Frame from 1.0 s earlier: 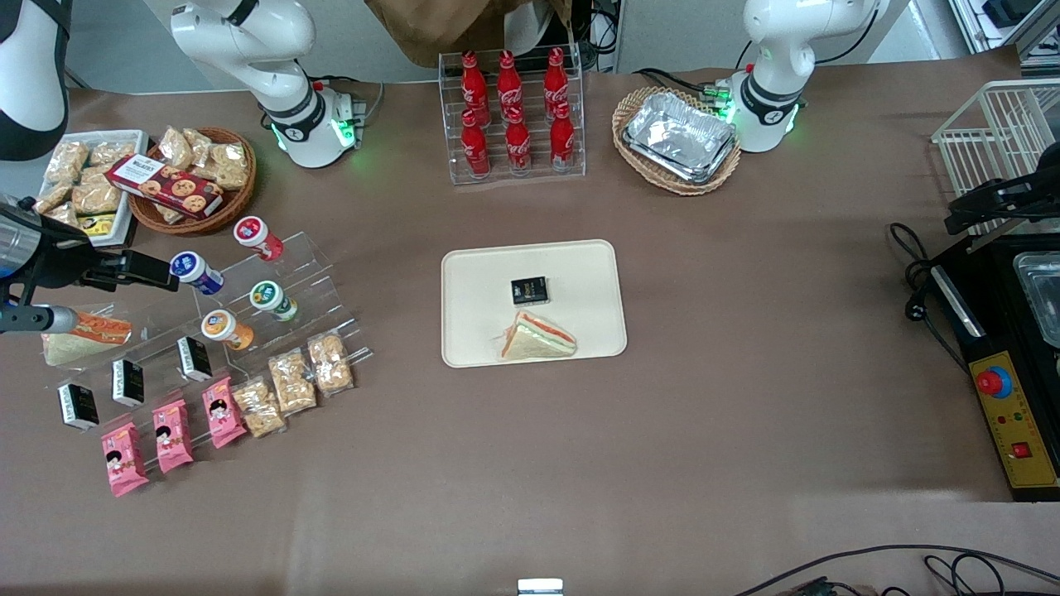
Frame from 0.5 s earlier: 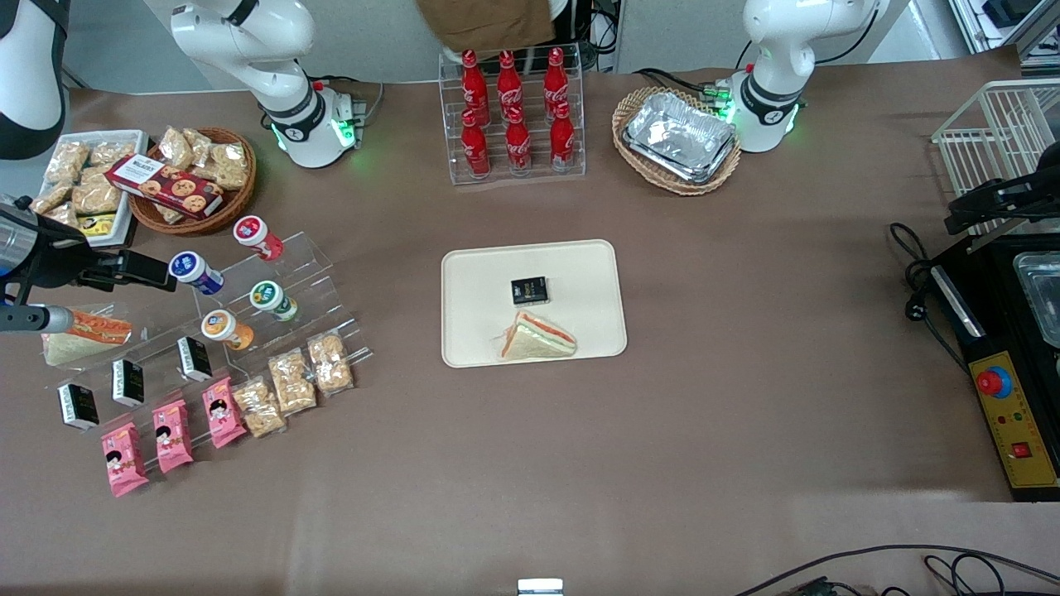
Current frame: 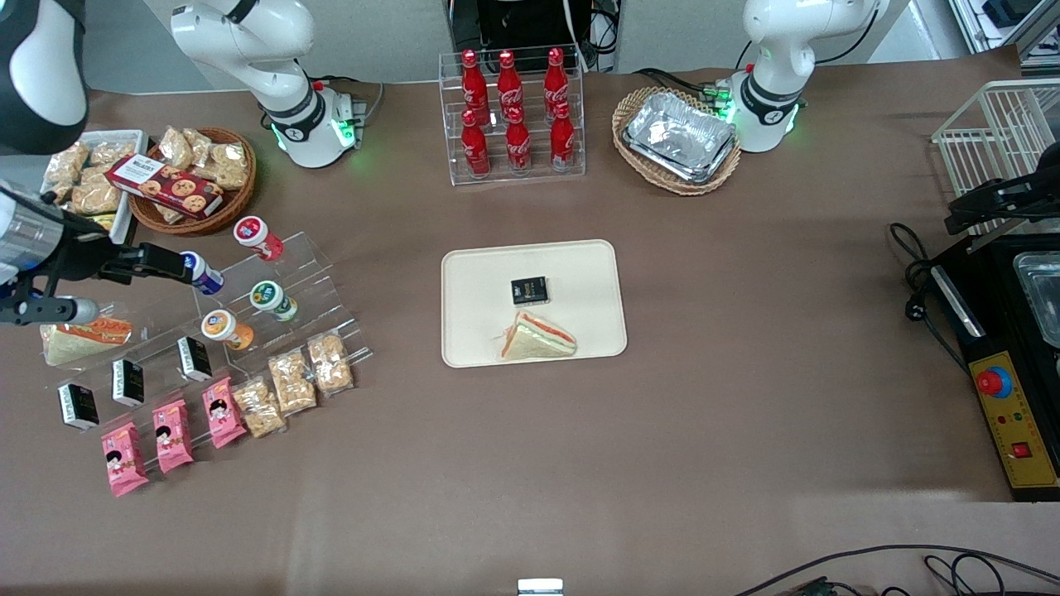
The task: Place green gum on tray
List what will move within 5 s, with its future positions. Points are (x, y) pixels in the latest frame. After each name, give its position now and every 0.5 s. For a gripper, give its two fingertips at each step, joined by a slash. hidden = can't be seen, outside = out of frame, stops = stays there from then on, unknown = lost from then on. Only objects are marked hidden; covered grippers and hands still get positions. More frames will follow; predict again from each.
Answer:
green gum bottle: (273, 300) (273, 300) (273, 300) (275, 302) (277, 303) (270, 299) (226, 276) (215, 262) (354, 254) (439, 267) (464, 282)
gripper: (135, 278)/(190, 277) (186, 279)/(236, 278) (225, 292)/(270, 292) (241, 297)/(285, 297) (259, 304)/(289, 304) (252, 302)/(279, 302) (191, 277)/(223, 274) (173, 263)/(207, 258) (321, 247)/(354, 246) (427, 262)/(455, 263) (448, 277)/(473, 278)

